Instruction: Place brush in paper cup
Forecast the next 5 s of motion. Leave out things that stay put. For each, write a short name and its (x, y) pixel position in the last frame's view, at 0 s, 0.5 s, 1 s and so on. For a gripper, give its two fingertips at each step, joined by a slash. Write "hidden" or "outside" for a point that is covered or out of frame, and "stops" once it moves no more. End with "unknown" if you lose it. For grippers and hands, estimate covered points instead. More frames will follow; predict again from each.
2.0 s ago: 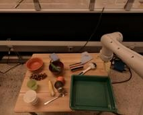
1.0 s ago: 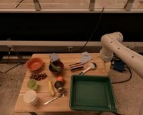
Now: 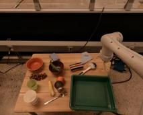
white dish brush: (87, 70) (87, 70) (87, 70) (87, 70) (87, 70) (86, 68) (85, 65) (84, 66) (75, 70) (70, 72) (65, 73)
robot's right gripper: (105, 72)/(96, 61) (103, 71)/(94, 61) (96, 69)/(88, 60) (95, 71)/(88, 62) (93, 70)/(90, 66) (93, 65)/(93, 65) (95, 61)/(94, 60) (93, 61)/(92, 60) (84, 63)/(83, 63) (79, 64)/(78, 63) (74, 64)/(73, 63)

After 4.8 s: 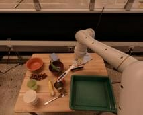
white dish brush: (67, 72) (63, 74) (62, 75) (60, 76) (48, 78) (37, 84) (32, 93) (29, 99) (28, 100) (26, 103) (24, 106)
robot's right gripper: (76, 63)/(75, 63) (71, 65)/(70, 64) (70, 66)/(69, 66) (69, 67)/(68, 66) (56, 68)/(56, 68) (44, 71)/(43, 71) (38, 81)/(36, 81) (32, 88)/(31, 88) (31, 89)/(30, 89) (30, 92)/(29, 92) (27, 96)/(26, 95)

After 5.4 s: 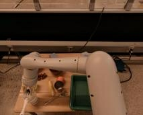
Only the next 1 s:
white dish brush: (25, 106) (27, 103) (27, 108)
white paper cup: (31, 98) (31, 95) (32, 93)
robot's right gripper: (30, 96)/(24, 96) (38, 94)/(22, 92) (39, 91)/(20, 89)

